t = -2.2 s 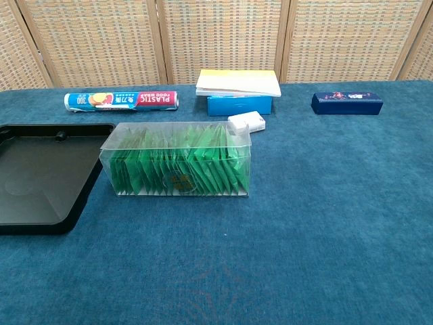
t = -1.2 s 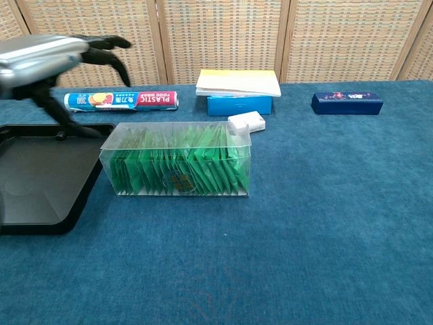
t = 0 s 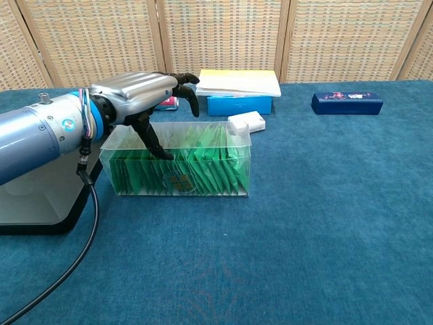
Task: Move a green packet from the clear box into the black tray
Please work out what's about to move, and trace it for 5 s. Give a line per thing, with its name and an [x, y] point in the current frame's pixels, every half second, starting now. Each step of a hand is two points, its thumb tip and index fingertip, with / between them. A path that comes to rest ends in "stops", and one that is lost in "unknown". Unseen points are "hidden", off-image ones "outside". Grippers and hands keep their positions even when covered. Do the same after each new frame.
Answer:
clear plastic box with hinged lid: [177, 158] [178, 157] [178, 152] [177, 144] [178, 142] [176, 142] [176, 149] [176, 154] stops
five-fingered robot hand: [173, 158]/[197, 116] [173, 137]/[191, 101] [166, 116]/[180, 86] [157, 95]/[167, 72] [150, 95]/[157, 77] [142, 93]/[148, 94] [137, 92]/[148, 85] [140, 87]/[157, 58] [158, 98]/[178, 73] [179, 134]/[192, 125] [181, 142]/[191, 134]

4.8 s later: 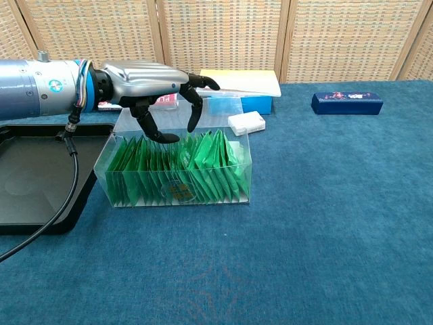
green packet: [189, 167] [189, 167] [189, 167] [189, 167] [187, 167] [187, 167] [187, 167] [188, 167] [189, 152] [182, 121] [148, 84]
five-fingered robot hand: [179, 139]/[189, 131] [184, 147]/[194, 139] [181, 148]/[189, 142] [180, 151]/[187, 144] [177, 150]/[183, 144] [178, 154]/[186, 149] [181, 155]/[181, 150] [183, 155]/[183, 151] [185, 140]/[185, 136] [173, 105]/[173, 101] [129, 63]/[126, 58]

